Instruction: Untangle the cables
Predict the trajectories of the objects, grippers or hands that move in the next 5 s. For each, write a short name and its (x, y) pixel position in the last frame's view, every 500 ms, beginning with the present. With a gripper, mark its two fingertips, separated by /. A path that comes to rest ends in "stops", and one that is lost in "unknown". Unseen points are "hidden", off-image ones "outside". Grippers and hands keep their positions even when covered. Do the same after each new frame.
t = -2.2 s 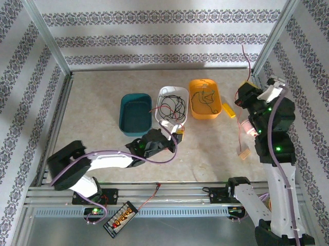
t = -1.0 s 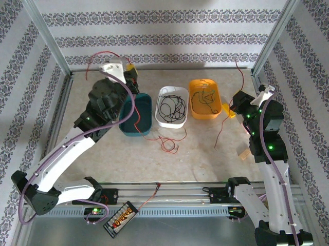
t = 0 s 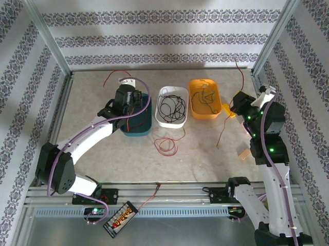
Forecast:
red cable: (132, 98) (133, 106) (136, 114) (137, 116) (136, 117) (136, 117) (136, 118) (137, 118) (138, 118) (139, 114) (141, 115)
robot's left gripper: (135, 91)/(135, 91) (138, 108)/(138, 108) (143, 113)/(145, 113) (142, 116)/(149, 116) (117, 99)/(130, 97) (102, 120)/(113, 114) (105, 125)/(115, 120) (109, 119)/(118, 116) (112, 119)/(114, 119) (114, 110)/(114, 110) (133, 112)/(133, 112)

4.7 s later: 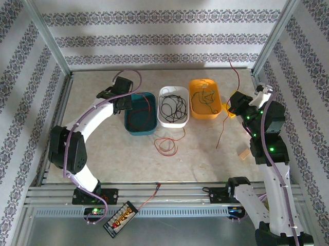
short red cable: (230, 103) (230, 103) (227, 103) (206, 92) (168, 73) (146, 85) (141, 104) (141, 108) stops
robot's left gripper: (122, 103)/(122, 103) (134, 117)/(134, 117) (135, 114)/(144, 114) (124, 107)/(138, 104) (100, 125)/(113, 118) (100, 126)/(113, 118) (100, 126)/(113, 118) (103, 125)/(117, 118) (132, 126)/(146, 128) (151, 143)/(163, 150) (156, 140)/(163, 143)
robot's right gripper: (234, 91)/(234, 91) (235, 92)/(235, 92) (234, 92)/(234, 92) (216, 85)/(216, 85) (161, 52)/(161, 52) (141, 82)/(141, 82) (144, 106)/(144, 106) (143, 114)/(148, 114) (154, 102)/(161, 102) (194, 108)/(200, 110) (196, 109)/(202, 111)

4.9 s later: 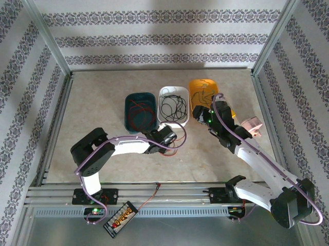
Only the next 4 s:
coiled red cable: (168, 145) (173, 152) (156, 116) (150, 117) (144, 118) stops
robot's left gripper: (154, 139)/(164, 144) (164, 146)/(165, 146) (151, 116)/(151, 116) (131, 114)/(132, 114) (116, 102)/(134, 100) (78, 128)/(97, 122) (88, 121)/(106, 118) (93, 117)/(111, 115) (94, 116)/(112, 115)
robot's right gripper: (196, 109)/(202, 111) (202, 108)/(208, 111) (204, 110)/(210, 113) (197, 111)/(204, 113) (203, 108)/(212, 111) (221, 119)/(240, 124) (219, 110)/(237, 113) (216, 109)/(234, 111) (214, 109)/(232, 110)

